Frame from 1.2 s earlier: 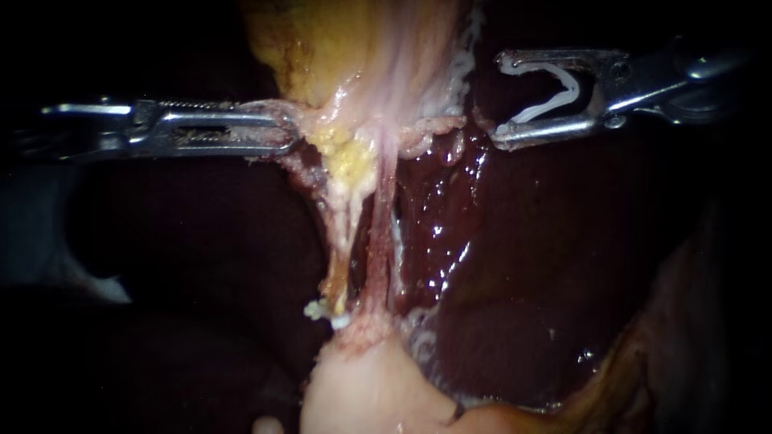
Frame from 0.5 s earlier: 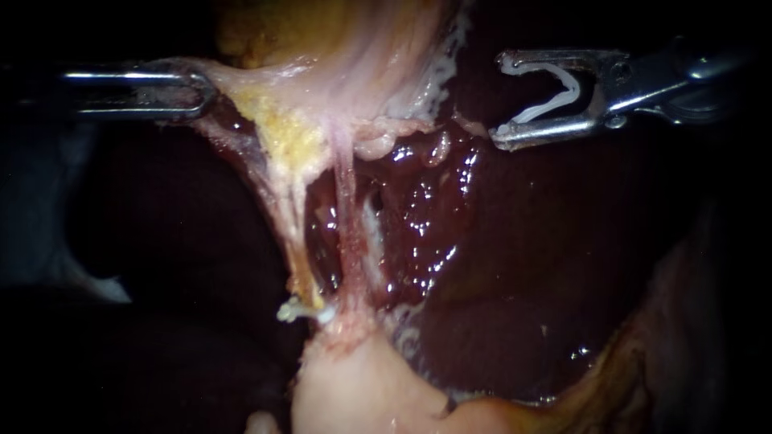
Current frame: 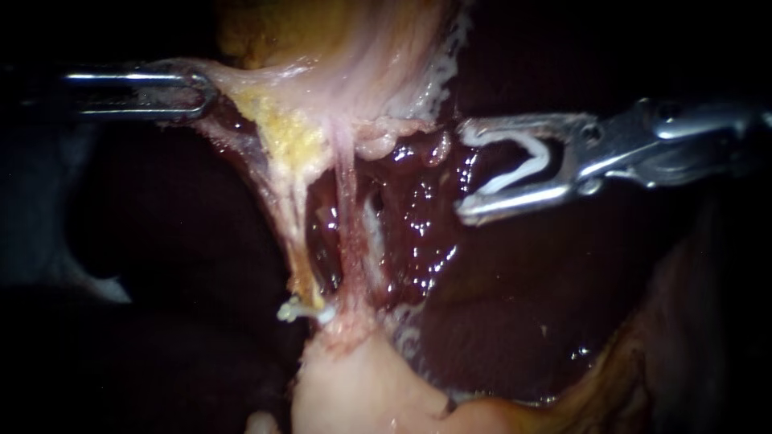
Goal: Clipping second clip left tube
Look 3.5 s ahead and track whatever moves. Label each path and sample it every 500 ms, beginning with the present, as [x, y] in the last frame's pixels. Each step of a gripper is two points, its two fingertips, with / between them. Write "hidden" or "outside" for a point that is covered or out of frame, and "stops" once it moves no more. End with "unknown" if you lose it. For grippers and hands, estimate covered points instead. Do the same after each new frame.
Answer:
white surgical clip: [508, 164] [395, 260] [351, 290] [349, 284] [311, 296] [289, 311] [274, 328] [259, 345]
gallbladder with duct and artery: [328, 108] [328, 108] [328, 108] [328, 108] [328, 109] [327, 112] [324, 119] [321, 125]
right gripper: [461, 129]/[458, 216] [353, 228]/[348, 308] [314, 265]/[307, 335] [313, 260]/[308, 326] [274, 273]/[269, 340] [251, 290]/[247, 354] [237, 318]/[235, 362] [223, 345]/[223, 370]

